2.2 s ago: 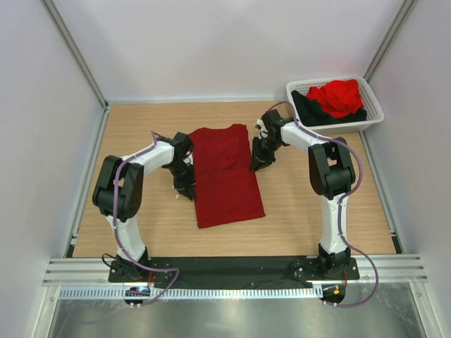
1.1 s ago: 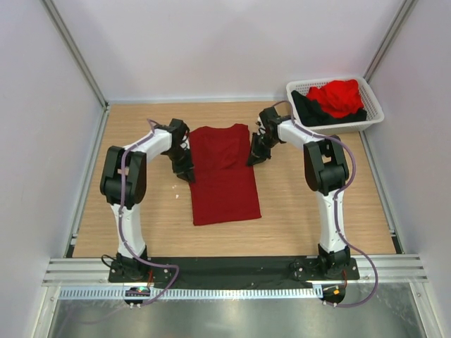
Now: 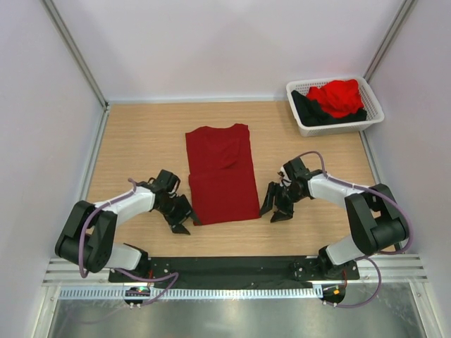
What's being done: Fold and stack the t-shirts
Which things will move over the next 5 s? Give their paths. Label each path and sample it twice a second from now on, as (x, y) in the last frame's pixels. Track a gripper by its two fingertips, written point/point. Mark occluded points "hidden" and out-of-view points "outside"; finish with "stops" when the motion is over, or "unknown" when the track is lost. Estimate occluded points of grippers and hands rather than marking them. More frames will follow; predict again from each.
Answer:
dark red t-shirt: (223, 175) (223, 175) (223, 175) (223, 175) (222, 175) (221, 176) (225, 190) (225, 188) (221, 178) (222, 173) (223, 171)
robot's left gripper: (190, 232)/(200, 223) (194, 228)/(201, 219) (196, 227)/(201, 221) (196, 226)/(202, 218) (196, 225)/(200, 220) (197, 223)/(197, 223) (194, 237)/(194, 237) (191, 224)/(191, 223) (187, 180)/(187, 180) (195, 159)/(195, 159) (200, 152)/(200, 152)
robot's right gripper: (260, 214)/(270, 220) (257, 212)/(265, 218) (256, 210)/(262, 216) (255, 211)/(263, 218) (253, 212)/(259, 218) (255, 217)/(255, 217) (260, 234)/(260, 234) (264, 224)/(264, 224) (252, 188)/(252, 188) (254, 166)/(254, 166) (256, 159)/(256, 159)

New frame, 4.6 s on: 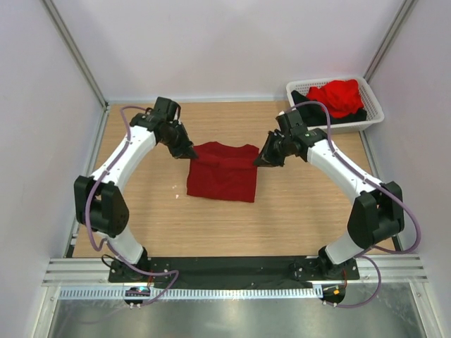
dark red t-shirt: (223, 172) (223, 171) (225, 166) (225, 166) (225, 167) (228, 189) stops
robot's left gripper: (197, 157)/(197, 157) (200, 151)/(200, 151) (195, 141)/(199, 139) (191, 152)/(195, 148) (200, 185)/(202, 184) (200, 209)/(204, 207) (196, 163)/(204, 161) (195, 167)/(203, 164) (199, 168)/(203, 167) (197, 167)/(197, 167) (194, 162)/(194, 162)
robot's right gripper: (255, 164)/(255, 164) (256, 156)/(256, 156) (250, 142)/(254, 144) (254, 144)/(262, 148) (248, 179)/(249, 180) (255, 203)/(258, 205) (252, 163)/(262, 166) (254, 169)/(262, 172) (255, 170)/(258, 172) (257, 165)/(257, 165) (257, 162)/(257, 162)

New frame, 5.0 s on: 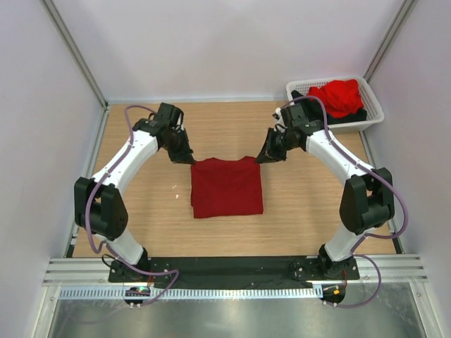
robot's left gripper: (194, 162)/(194, 162) (195, 156)/(195, 156) (195, 156)/(195, 156) (184, 153)/(191, 151) (203, 166)/(204, 166) (200, 198)/(200, 198) (203, 186)/(203, 186) (202, 203)/(202, 203) (203, 202)/(204, 202) (219, 202)/(219, 202) (206, 204)/(216, 201)
robot's right gripper: (257, 161)/(257, 161) (256, 153)/(256, 153) (254, 155)/(254, 155) (251, 148)/(258, 150) (240, 152)/(243, 152) (242, 160)/(242, 160) (231, 163)/(231, 163) (230, 203)/(230, 203) (245, 206)/(245, 206) (253, 200)/(253, 200) (268, 210)/(268, 210)

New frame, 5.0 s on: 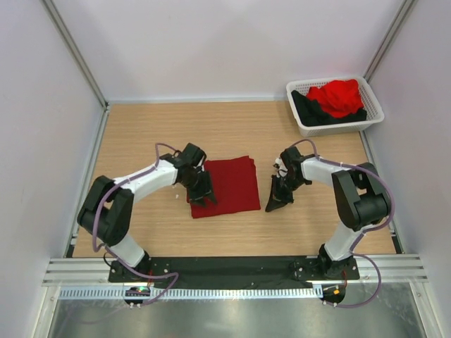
dark red t-shirt: (223, 187) (223, 187) (223, 187) (212, 180) (178, 157) (150, 138) (143, 133) (136, 129) (133, 127) stops
robot's left gripper: (207, 206)/(217, 202) (175, 173)/(192, 170) (185, 179)/(199, 177) (189, 173)/(190, 173) (151, 140)/(151, 140) (128, 115)/(128, 115) (118, 110)/(118, 110) (112, 113)/(112, 113) (95, 101)/(112, 95) (183, 135)/(206, 133) (186, 207)/(206, 203)
robot's right gripper: (267, 210)/(267, 210) (272, 200)/(272, 200) (274, 215)/(274, 215) (270, 218)/(270, 218) (261, 204)/(261, 204) (261, 203)/(261, 203) (261, 196)/(261, 196) (261, 193)/(261, 193) (262, 192)/(262, 192) (276, 203)/(276, 203) (267, 203)/(279, 209)

